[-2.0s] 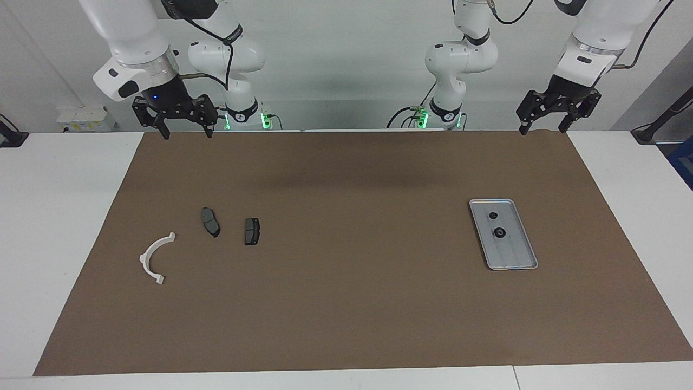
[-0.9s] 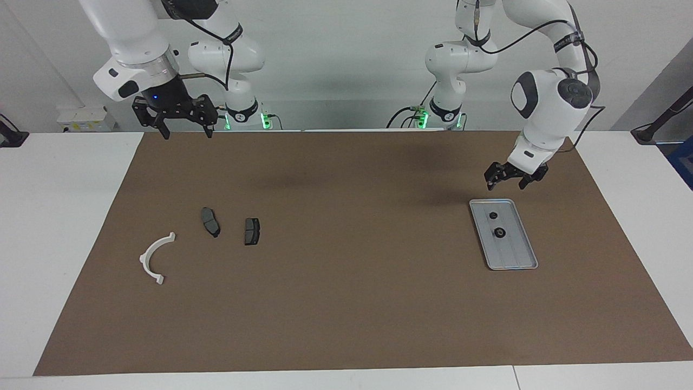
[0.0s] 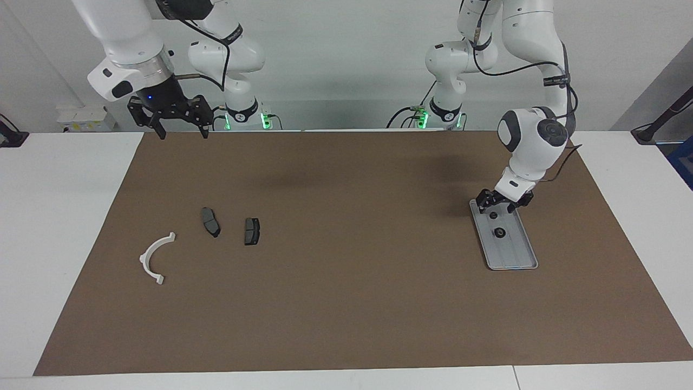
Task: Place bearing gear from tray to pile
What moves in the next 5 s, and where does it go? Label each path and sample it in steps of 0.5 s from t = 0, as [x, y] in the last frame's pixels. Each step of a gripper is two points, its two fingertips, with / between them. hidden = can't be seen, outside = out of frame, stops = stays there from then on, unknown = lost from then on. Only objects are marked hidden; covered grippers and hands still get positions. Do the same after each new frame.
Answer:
small black bearing gear: [494, 215] [494, 214] [497, 211] [446, 206] [377, 210] [376, 220] stops
robot's left gripper: [483, 212]/[509, 211] [485, 216]/[502, 216] [494, 213]/[501, 213] [430, 202]/[437, 200] [375, 212]/[381, 209] [374, 223]/[381, 220] [366, 226]/[389, 216] [447, 202]/[474, 194] [530, 188]/[557, 186] [507, 227]/[531, 226] [498, 231]/[518, 230]
robot's right gripper: [165, 136]/[204, 136] [164, 136]/[204, 136] [164, 136]/[204, 136] [164, 136]/[204, 136] [164, 136]/[204, 136] [164, 136]/[204, 136] [180, 146]/[219, 145] [249, 180]/[282, 183] [309, 205]/[338, 212] [349, 213]/[376, 224] [361, 214]/[387, 225]

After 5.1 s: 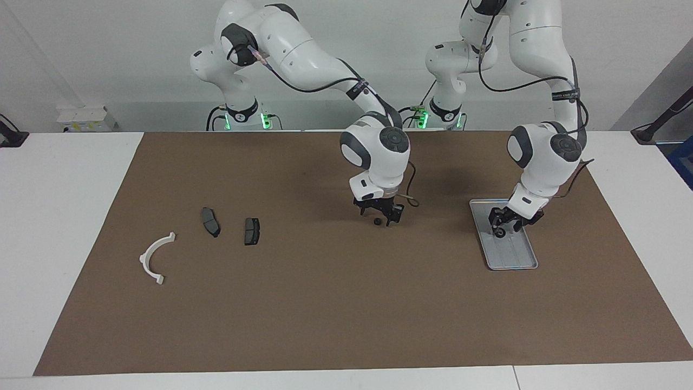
small black bearing gear: [377, 221] [377, 221] [377, 221] [372, 221] [304, 219] [235, 232] [205, 262] [208, 278] stops
large black bearing gear: [499, 232] [499, 232] [500, 231] [507, 225] [506, 218] [437, 209] [379, 212] [366, 219] stops
robot's left gripper: [496, 231]/[516, 230] [495, 231]/[509, 231] [494, 232]/[504, 231] [508, 219]/[519, 218] [492, 217]/[502, 215] [394, 205]/[404, 202] [358, 215]/[367, 212] [360, 220]/[369, 217] [360, 221]/[370, 218] [358, 219]/[384, 211] [529, 174]/[558, 161]
robot's right gripper: [363, 214]/[387, 224] [365, 217]/[384, 225] [369, 220]/[381, 225] [365, 218]/[371, 221] [276, 217]/[285, 219] [196, 244]/[206, 243] [202, 271]/[211, 270] [204, 280]/[212, 280] [191, 273]/[220, 271] [192, 236]/[228, 234] [274, 204]/[307, 211]

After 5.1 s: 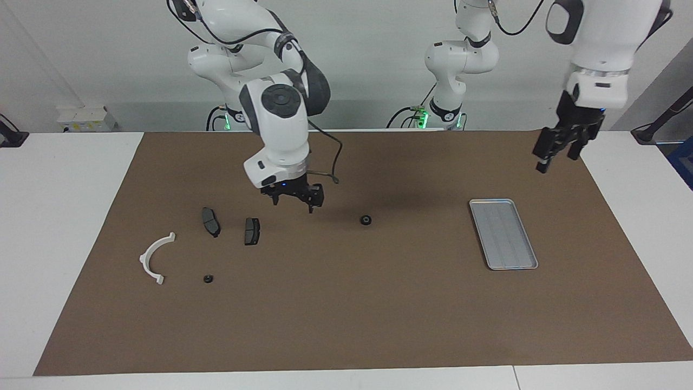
large black bearing gear: [366, 220] [366, 220] [366, 220] [366, 220] [364, 221] [353, 225] [278, 246] [238, 268] [230, 277] stops
robot's left gripper: [552, 168]/[580, 156] [538, 138]/[574, 132] [526, 137]/[562, 133] [519, 137]/[555, 134] stops
robot's right gripper: [286, 202]/[318, 210] [335, 205]/[362, 216] [353, 219]/[379, 230] [354, 216]/[380, 227] [359, 219]/[372, 225] [354, 222]/[364, 226] [268, 246]/[281, 248] [222, 271]/[234, 271] [225, 281]/[237, 281] [217, 279]/[246, 279] [207, 278]/[239, 278]

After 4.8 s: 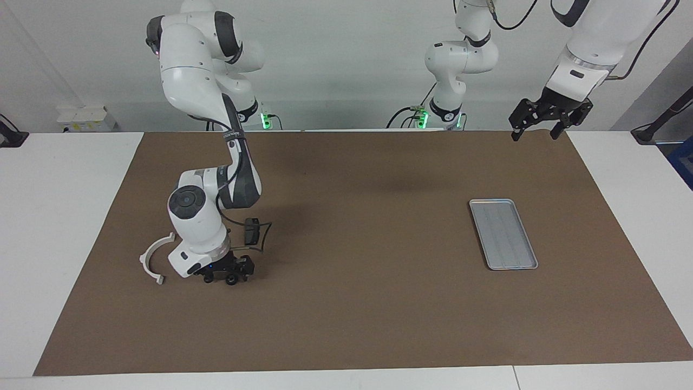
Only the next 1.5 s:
robot's right gripper: [212, 279]/[244, 279] [193, 255]/[228, 256] [170, 149]/[210, 151] [175, 117]/[214, 119]

